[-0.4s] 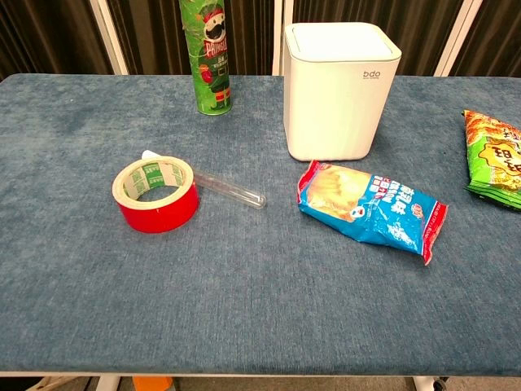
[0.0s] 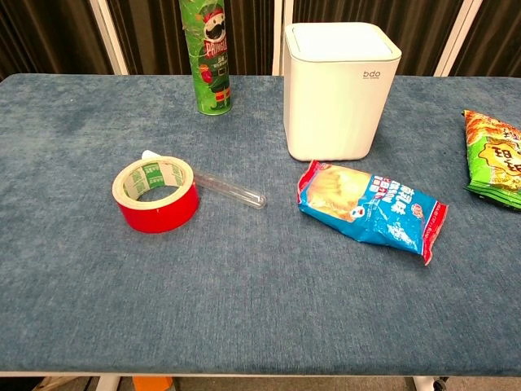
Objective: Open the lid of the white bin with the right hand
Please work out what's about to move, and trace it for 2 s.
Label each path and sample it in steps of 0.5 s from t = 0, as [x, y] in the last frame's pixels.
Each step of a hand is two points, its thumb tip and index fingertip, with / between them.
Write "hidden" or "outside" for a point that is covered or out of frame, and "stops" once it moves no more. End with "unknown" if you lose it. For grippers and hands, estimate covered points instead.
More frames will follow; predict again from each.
white bin lid: [340, 40] [340, 40] [340, 40] [339, 42] [334, 19]
right robot hand: outside outside [372, 68]/[343, 32] [366, 76]/[335, 49] outside

